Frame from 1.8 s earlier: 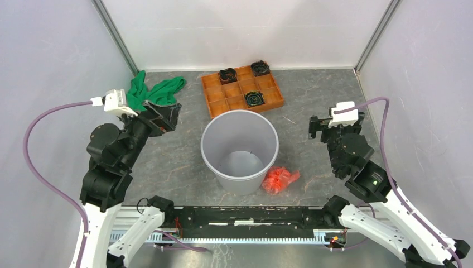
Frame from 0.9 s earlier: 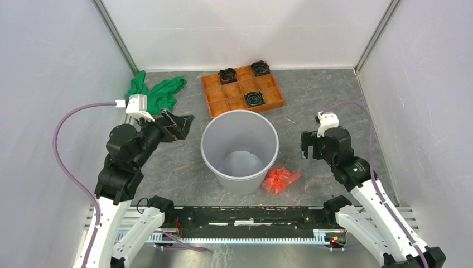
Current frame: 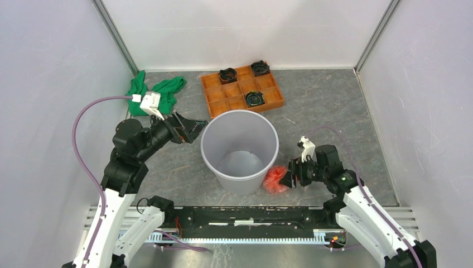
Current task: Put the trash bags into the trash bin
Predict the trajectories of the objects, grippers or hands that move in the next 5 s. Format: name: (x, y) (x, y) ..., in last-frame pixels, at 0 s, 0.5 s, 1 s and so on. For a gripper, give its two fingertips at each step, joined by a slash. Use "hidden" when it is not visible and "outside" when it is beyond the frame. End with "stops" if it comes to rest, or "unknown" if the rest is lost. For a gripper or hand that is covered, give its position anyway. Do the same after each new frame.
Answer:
grey trash bin: (239, 151) (239, 151) (211, 143) (188, 137) stops
red plastic trash bag: (279, 180) (272, 180) (247, 171) (239, 163) (267, 161) (273, 161) (273, 160) (270, 151) (272, 141) (272, 158) (274, 164)
robot's left gripper: (191, 119)/(206, 121) (192, 120)/(207, 122) (183, 115)/(198, 117) (193, 103)/(205, 107) (260, 131)/(276, 140) (263, 149)/(281, 159) (264, 156)/(282, 165) (263, 158)/(281, 167) (243, 144)/(261, 151) (247, 149)/(265, 157) (252, 165)/(272, 171)
robot's right gripper: (279, 182)/(290, 178) (267, 181)/(274, 178) (254, 176)/(258, 174) (232, 159)/(235, 157) (273, 170)/(287, 161) (284, 158)/(284, 158) (286, 161)/(300, 159) (279, 160)/(279, 160) (275, 140)/(275, 140) (277, 139)/(277, 139) (283, 146)/(283, 146)

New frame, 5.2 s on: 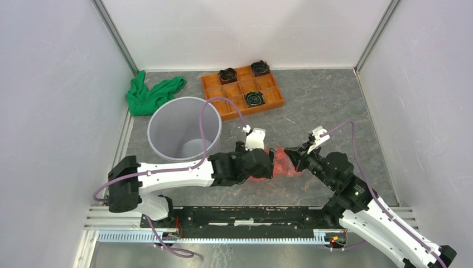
red plastic trash bag: (276, 164) (279, 152) (273, 156) (267, 169) (269, 177) (269, 175) (272, 173) (282, 160) (283, 156) (278, 158) (271, 162)
robot's left gripper: (251, 160)/(271, 165) (258, 141)/(258, 142) (258, 155)/(258, 155) (262, 156)/(262, 156) (264, 160)/(264, 160) (267, 164)/(267, 164) (267, 160)/(268, 162) (255, 141)/(274, 150) (254, 156)/(274, 160) (256, 147)/(257, 147) (249, 141)/(249, 141)
robot's right gripper: (285, 149)/(285, 149) (302, 138)/(302, 138) (286, 163)/(296, 159) (271, 171)/(282, 160) (270, 173)/(280, 158) (265, 172)/(272, 160) (269, 160)/(269, 160) (286, 150)/(286, 150) (287, 148)/(287, 148) (289, 152)/(289, 152) (287, 162)/(297, 159)

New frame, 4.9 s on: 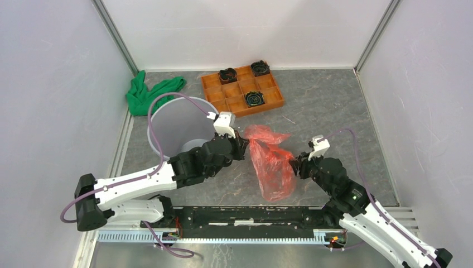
red plastic trash bag: (271, 161) (267, 167) (260, 177) (274, 156) (283, 148) (283, 147) (274, 150) (274, 152) (273, 148) (272, 122) (289, 85)
robot's left gripper: (248, 140)/(248, 140) (257, 150)/(257, 150) (262, 156)/(262, 156) (250, 142)/(268, 153) (252, 166)/(270, 177) (256, 166)/(261, 168) (255, 160)/(255, 160) (252, 161)/(252, 161) (250, 156)/(250, 156) (266, 116)/(266, 116) (253, 103)/(253, 103)
robot's right gripper: (289, 160)/(295, 158) (279, 155)/(295, 141) (271, 160)/(280, 142) (292, 133)/(292, 133) (299, 134)/(299, 134) (299, 135)/(299, 135) (284, 147)/(304, 137) (291, 147)/(311, 142) (302, 143)/(302, 143) (291, 121)/(291, 121) (302, 116)/(302, 116)

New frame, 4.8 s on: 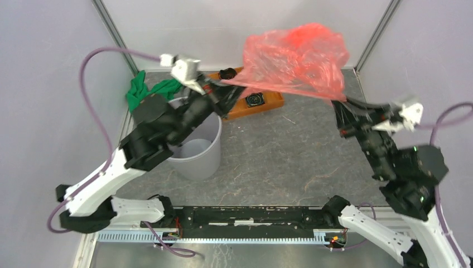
grey trash bin: (186, 137) (186, 137) (186, 137) (186, 137) (186, 137) (186, 137) (186, 137) (186, 137) (202, 135) (226, 134) (237, 135)
red plastic trash bag: (293, 65) (282, 125) (276, 138) (286, 128) (284, 128) (282, 131) (299, 142) (321, 152) (330, 151) (332, 151) (325, 150)
robot's left gripper: (251, 82)/(251, 82) (258, 136)/(258, 136) (259, 132)/(259, 132) (253, 111)/(253, 111) (250, 116)/(250, 116) (253, 119)/(253, 119) (249, 123)/(262, 127) (202, 117)/(226, 119) (222, 132)/(229, 133) (260, 135)/(261, 135) (261, 137)/(282, 147)
robot's right gripper: (327, 92)/(330, 91) (297, 132)/(297, 132) (297, 141)/(297, 141) (321, 117)/(321, 117) (321, 111)/(322, 111) (309, 119)/(310, 119) (333, 117)/(333, 117) (346, 115)/(346, 115) (351, 112)/(351, 112) (360, 108)/(360, 108) (364, 106)/(364, 106)

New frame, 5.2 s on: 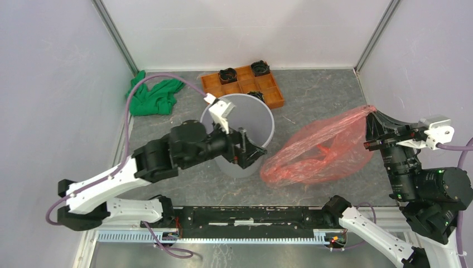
red plastic trash bag: (322, 150) (328, 144) (320, 132) (249, 117) (245, 110) (246, 104) (241, 99) (239, 115) (238, 119) stops
robot's left gripper: (249, 139)/(267, 150) (275, 170)/(284, 178) (281, 112)/(281, 112) (201, 92)/(201, 92) (200, 102)/(200, 102) (232, 84)/(232, 84) (227, 92)/(227, 92) (214, 113)/(214, 113) (208, 117)/(208, 117) (213, 114)/(213, 114) (212, 113)/(212, 113)
robot's right gripper: (366, 104)/(366, 104) (362, 100)/(362, 100) (374, 93)/(374, 93) (290, 71)/(290, 71) (264, 70)/(264, 70) (289, 71)/(289, 71) (273, 83)/(273, 83) (278, 110)/(279, 109) (303, 108)/(326, 92) (263, 162)/(260, 130) (236, 142)/(240, 125)

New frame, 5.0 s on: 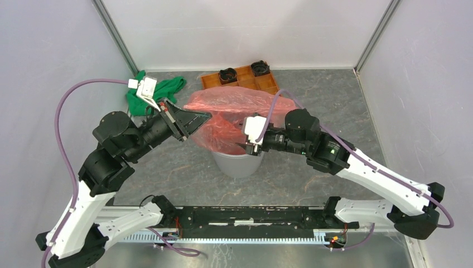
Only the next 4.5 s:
red plastic trash bag: (238, 119) (238, 119) (239, 118) (243, 114) (246, 109) (249, 106) (241, 109) (240, 110) (238, 115) (234, 122)
robot's left gripper: (212, 113)/(212, 113) (212, 115)/(212, 115) (208, 114)/(217, 115) (179, 132)/(192, 132) (203, 108)/(225, 105) (213, 118)/(226, 118) (207, 128)/(224, 129) (178, 75)/(202, 77) (245, 70)/(266, 78) (241, 108)/(254, 115)
robot's right gripper: (236, 142)/(240, 124) (234, 132)/(235, 129) (251, 136)/(251, 136) (260, 139)/(260, 139) (259, 140)/(259, 140) (249, 139)/(249, 139) (248, 133)/(248, 133) (247, 144)/(247, 144) (243, 151)/(243, 151) (244, 149)/(244, 149)

